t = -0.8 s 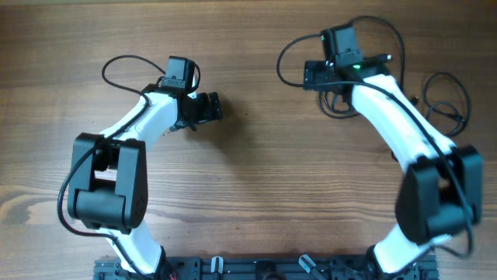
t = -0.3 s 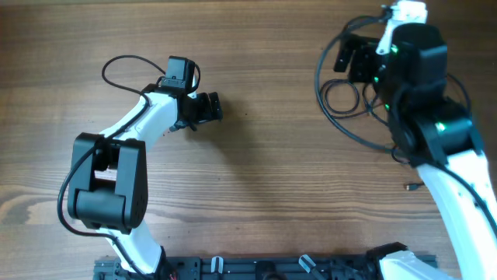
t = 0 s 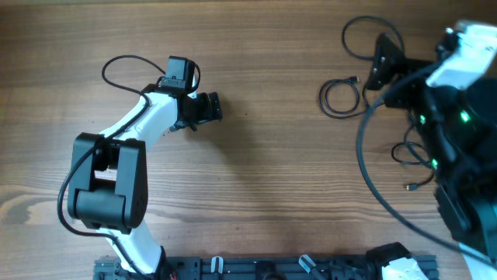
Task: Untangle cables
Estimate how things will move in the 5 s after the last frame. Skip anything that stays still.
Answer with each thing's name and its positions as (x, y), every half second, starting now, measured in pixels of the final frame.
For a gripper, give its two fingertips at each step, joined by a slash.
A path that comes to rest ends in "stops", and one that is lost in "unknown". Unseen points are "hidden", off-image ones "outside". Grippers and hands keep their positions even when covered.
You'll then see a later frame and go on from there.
robot's left gripper: (188, 119)/(220, 111) (188, 120)/(220, 111) (188, 120)/(220, 112) (188, 120)/(220, 112) (188, 120)/(220, 112) (188, 120)/(220, 112) (188, 120)/(220, 112) (188, 120)/(220, 112) (194, 97)/(229, 91) (182, 86)/(221, 82) (183, 110)/(220, 107)
robot's right gripper: (382, 35)/(439, 41) (387, 142)/(443, 145) (357, 137)/(400, 139) (350, 142)/(396, 132) (343, 148)/(385, 140) stops

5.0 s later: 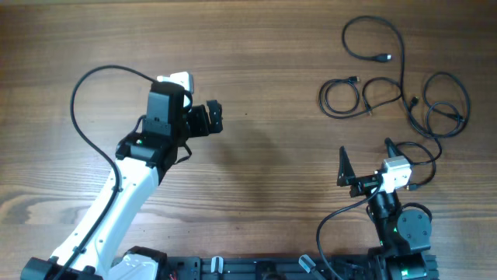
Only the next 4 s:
robot's left gripper: (183, 110)/(220, 107) (186, 144)/(219, 142) (182, 167)/(213, 164) (150, 153)/(187, 152) (133, 149)/(172, 148) stops

